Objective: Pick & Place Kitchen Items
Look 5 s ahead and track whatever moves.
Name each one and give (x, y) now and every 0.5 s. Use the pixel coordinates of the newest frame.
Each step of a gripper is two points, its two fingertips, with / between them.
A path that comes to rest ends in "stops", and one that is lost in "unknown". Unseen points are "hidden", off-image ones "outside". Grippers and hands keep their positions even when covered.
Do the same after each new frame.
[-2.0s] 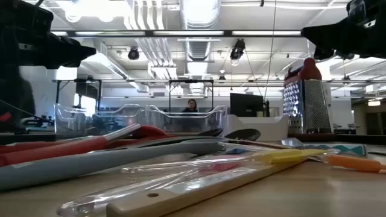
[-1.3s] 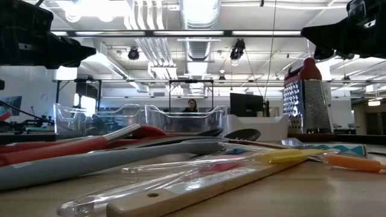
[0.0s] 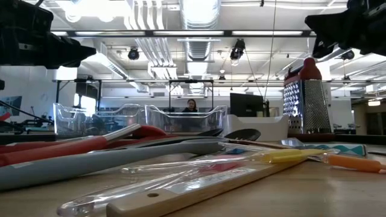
knife with teal patterned handle: (324, 147) (324, 147) (324, 147) (324, 147) (324, 147) (324, 147) (324, 147) (324, 147) (324, 147) (318, 147) (309, 119)
robot's right gripper: (305, 20)/(305, 20) outside (232, 15)/(232, 15) (248, 42)/(248, 42) (314, 52)/(314, 52) (322, 69)/(325, 70) (317, 111)/(329, 111) (326, 130)/(337, 131) (342, 156)/(350, 154) (340, 154)/(340, 154) (343, 129)/(344, 129)

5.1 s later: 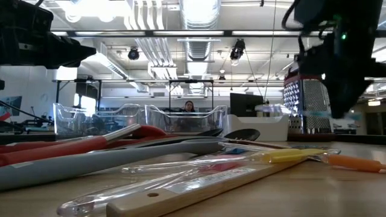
knife with teal patterned handle: (308, 113) (284, 84) (268, 75) (264, 98) (266, 108) (267, 119) (270, 121) stops
robot's right gripper: (336, 117)/(337, 117) (305, 81)/(305, 81) (291, 76)/(291, 76) (289, 92)/(289, 91) (284, 105)/(284, 104) (282, 115)/(282, 115) (277, 117)/(278, 115) (275, 109)/(276, 106) (265, 71)/(268, 70) (269, 34)/(269, 35) (251, 14)/(251, 17)

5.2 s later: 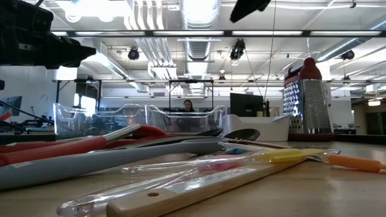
yellow silicone brush with clear handle: (228, 161) (228, 161) (228, 161) (228, 161) (232, 160) (236, 159) (240, 158) (227, 89) (203, 55) (192, 75) (192, 99)
flat wooden-handled utensil: (220, 181) (220, 181) (220, 181) (220, 181) (223, 181) (226, 182) (230, 182) stops
robot's right gripper: (232, 21)/(232, 23) (241, 44)/(239, 46) (254, 49)/(250, 52) (246, 74)/(240, 79) (240, 141)/(235, 142) (232, 161)/(230, 159) (239, 167)/(238, 166) (251, 83)/(250, 83) (190, 53)/(190, 53) (188, 78)/(188, 78) (184, 103)/(184, 103)

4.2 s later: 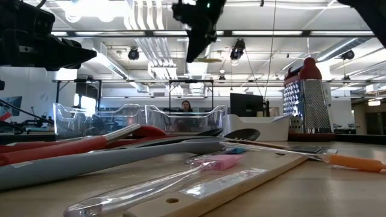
yellow silicone brush with clear handle: (192, 60) (192, 85) (192, 109) (192, 129) (192, 133) stops
robot's right gripper: (189, 62)/(190, 63) (187, 88)/(188, 88) (184, 113)/(184, 113) (188, 126)/(189, 126) (187, 127)/(189, 127) (196, 90)/(197, 91) (230, 27)/(230, 28) outside (264, 65)/(265, 65) (257, 106)/(262, 106) (254, 138)/(261, 137)

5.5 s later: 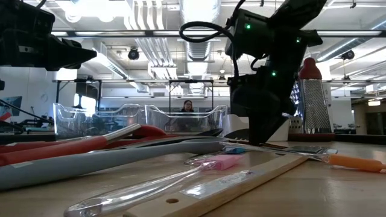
brown wooden chopstick: (261, 144) (261, 144) (270, 124) (275, 78) (263, 57) (263, 92) (267, 108) (275, 112) (272, 114) (271, 114) (268, 120)
robot's right gripper: (251, 149)/(257, 147) (254, 148)/(255, 148) (258, 125)/(259, 125) (263, 78)/(264, 78) (254, 58)/(255, 59) (266, 94)/(266, 94) (269, 110)/(270, 110) (269, 117)/(270, 117) (264, 119)/(265, 119) (263, 120)/(264, 120) (261, 120)/(264, 120)

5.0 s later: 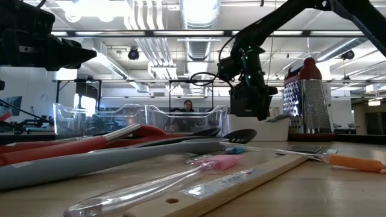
robot's left gripper: (92, 62)/(92, 62) (93, 62)/(92, 62) (93, 62)/(92, 62) (93, 62)/(92, 62) (94, 39)/(93, 38) (98, 38)/(97, 38) (116, 22)/(114, 22) outside (143, 36)/(139, 24) (149, 95)/(150, 88) (157, 125)/(167, 119)
robot's right gripper: (261, 120)/(264, 120) (244, 79)/(248, 80) (245, 24)/(245, 27) outside outside outside outside outside stops

